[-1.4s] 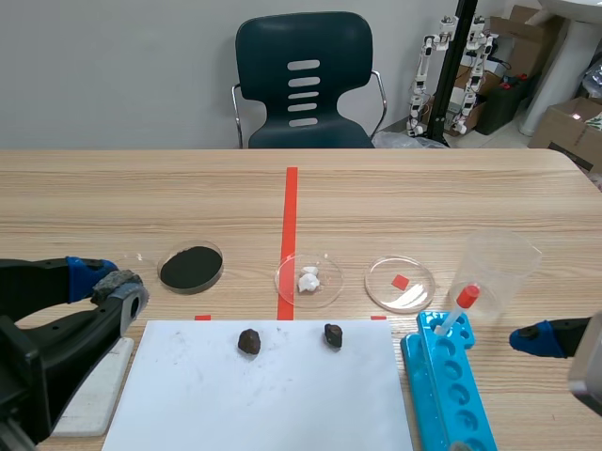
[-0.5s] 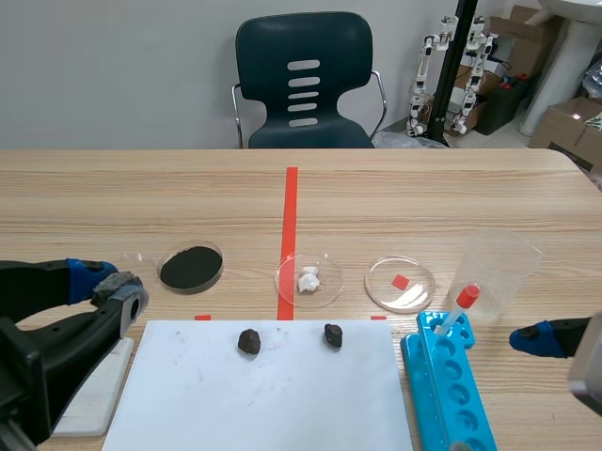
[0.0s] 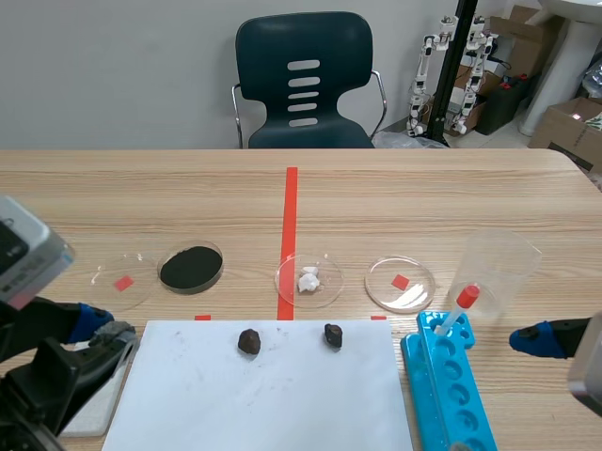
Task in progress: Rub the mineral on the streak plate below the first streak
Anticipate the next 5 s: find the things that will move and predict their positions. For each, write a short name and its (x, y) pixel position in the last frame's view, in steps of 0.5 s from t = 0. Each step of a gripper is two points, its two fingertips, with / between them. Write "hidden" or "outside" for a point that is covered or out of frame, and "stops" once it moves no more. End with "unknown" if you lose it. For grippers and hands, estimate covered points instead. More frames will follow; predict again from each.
robot's left gripper: (107, 321)/(123, 333) (81, 376)/(98, 382) (63, 401)/(81, 402) (43, 401)/(61, 400) (57, 408)/(75, 408) (58, 407)/(75, 406) (76, 406)/(93, 404) (73, 408)/(90, 406) (50, 409)/(68, 408) (79, 409)/(96, 408) (30, 411)/(49, 411)

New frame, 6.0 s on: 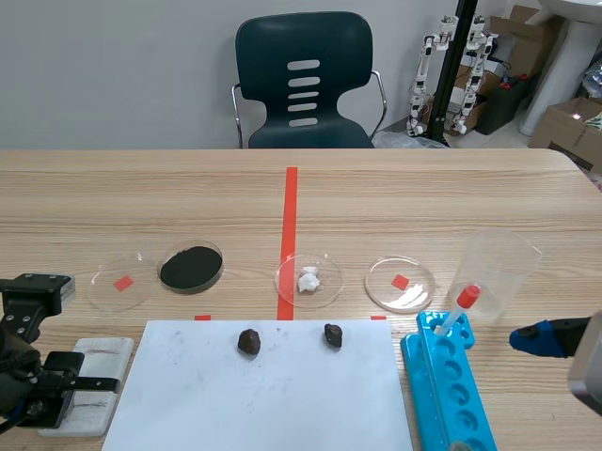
grey mineral rock: hidden hidden hidden hidden hidden hidden (178, 289) (198, 275) stops
robot's left gripper: (34, 408)/(53, 407) (83, 412)/(100, 410) (32, 406)/(52, 405) outside outside/(18, 380) (19, 355)/(41, 355) (179, 281)/(199, 289) (193, 266)/(214, 274) stops

